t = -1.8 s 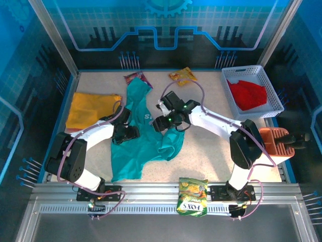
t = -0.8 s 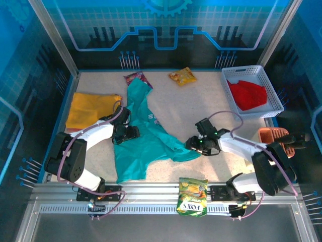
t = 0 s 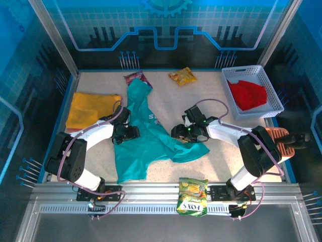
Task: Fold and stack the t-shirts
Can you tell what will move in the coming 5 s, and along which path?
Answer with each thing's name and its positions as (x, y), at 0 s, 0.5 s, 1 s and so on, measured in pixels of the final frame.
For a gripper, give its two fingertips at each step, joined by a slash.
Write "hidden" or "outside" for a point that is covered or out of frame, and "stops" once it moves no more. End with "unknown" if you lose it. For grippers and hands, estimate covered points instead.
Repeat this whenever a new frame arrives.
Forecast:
teal t-shirt: (145, 138) (145, 138) (145, 138) (145, 138) (145, 138) (145, 138) (145, 138) (150, 135) (157, 128) (162, 124) (163, 124)
robot's right gripper: (173, 137)/(181, 139) (159, 135)/(167, 135) (162, 138)/(170, 138) (166, 134)/(174, 133) (175, 133)/(183, 135) (170, 136)/(177, 138) (174, 138)/(174, 138) (183, 113)/(183, 113) (211, 88)/(211, 88) (215, 76)/(219, 77) (206, 102)/(223, 106)

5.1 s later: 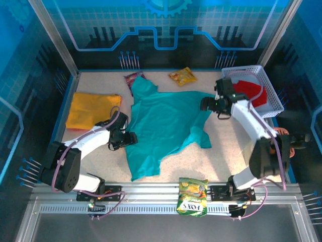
teal t-shirt: (163, 124) (163, 124) (163, 124) (164, 124) (167, 123) (168, 123) (168, 123) (168, 123) (168, 123) (168, 124) (171, 125)
robot's right gripper: (204, 107)/(221, 110) (200, 144)/(211, 145) (195, 146)/(204, 145) (200, 141)/(200, 141) (216, 133)/(216, 133) (219, 129)/(219, 129) (213, 115)/(222, 123) (219, 132)/(225, 137) (218, 131)/(223, 135) (222, 133)/(222, 133) (227, 136)/(227, 136)

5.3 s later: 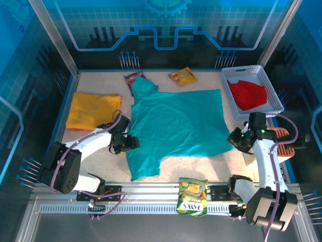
teal t-shirt: (173, 127) (174, 127) (174, 127) (174, 127) (174, 127) (174, 127) (174, 127) (174, 126) (174, 122) (169, 108) (164, 114)
robot's left gripper: (125, 150)/(136, 147) (125, 157)/(136, 153) (125, 178)/(134, 174) (130, 183)/(137, 179) (131, 182)/(134, 180) (135, 160)/(135, 160) (134, 157)/(134, 157) (133, 157)/(134, 157) (131, 146)/(131, 146) (119, 99)/(119, 99) (87, 75)/(88, 75)
robot's right gripper: (229, 140)/(231, 142) (221, 135)/(233, 148) (217, 138)/(229, 150) (218, 138)/(229, 151) (218, 142)/(229, 154) (222, 148)/(228, 156) (225, 151)/(231, 159) (228, 156)/(229, 158) (222, 142)/(222, 142) (231, 100)/(231, 100) (250, 81)/(250, 81)

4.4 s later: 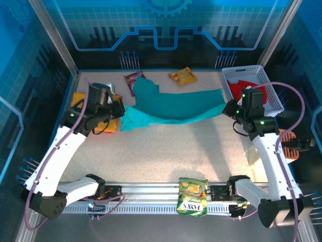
teal t-shirt: (170, 106) (165, 113) (162, 123) (167, 141) (168, 137) (169, 133) (170, 135) (171, 138) stops
robot's left gripper: (122, 108)/(122, 108) (94, 76)/(94, 76) (52, 67)/(52, 67) (120, 73)/(121, 73) (129, 84)/(129, 84) (129, 84)/(130, 84) (126, 99)/(126, 99) (124, 117)/(125, 117) (123, 128)/(123, 128) (120, 137)/(124, 134) (130, 133)/(136, 132)
robot's right gripper: (228, 106)/(228, 106) (246, 82)/(246, 82) (268, 81)/(268, 81) (231, 102)/(231, 102) (221, 103)/(221, 103) (220, 98)/(220, 98) (219, 109)/(219, 109) (220, 122)/(220, 122) (220, 127)/(220, 127) (218, 127)/(221, 130) (212, 121)/(223, 129)

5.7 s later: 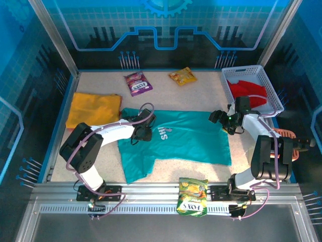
robot's left gripper: (141, 135)/(148, 136) (143, 134)/(143, 134) (144, 138)/(144, 138) (137, 138)/(145, 139) (124, 122)/(132, 120) (125, 111)/(131, 109) (127, 112)/(134, 109) (129, 116)/(137, 112) (129, 112)/(132, 111) (127, 111)/(127, 111) (121, 110)/(127, 108)
robot's right gripper: (210, 120)/(222, 128) (210, 120)/(221, 128) (210, 121)/(221, 129) (218, 122)/(227, 127) (209, 126)/(216, 131) (217, 125)/(225, 131) (214, 120)/(223, 126) (212, 120)/(221, 126) (212, 123)/(220, 128) (214, 123)/(222, 129) (215, 119)/(226, 125)

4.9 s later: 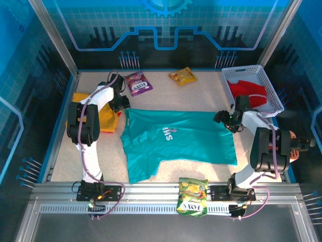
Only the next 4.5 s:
teal t-shirt: (175, 139) (175, 137) (174, 132) (172, 126) stops
robot's left gripper: (121, 111)/(127, 109) (136, 117)/(142, 115) (138, 112)/(144, 110) (135, 108)/(143, 106) (129, 123)/(137, 121) (127, 163)/(135, 160) (129, 168)/(135, 165) (131, 168)/(134, 166) (131, 167)/(132, 166) (133, 164)/(133, 164)
robot's right gripper: (216, 121)/(226, 127) (208, 119)/(219, 124) (202, 111)/(213, 115) (201, 104)/(213, 109) (206, 120)/(222, 127) (218, 138)/(231, 146) (222, 143)/(234, 151) (226, 146)/(235, 154) stops

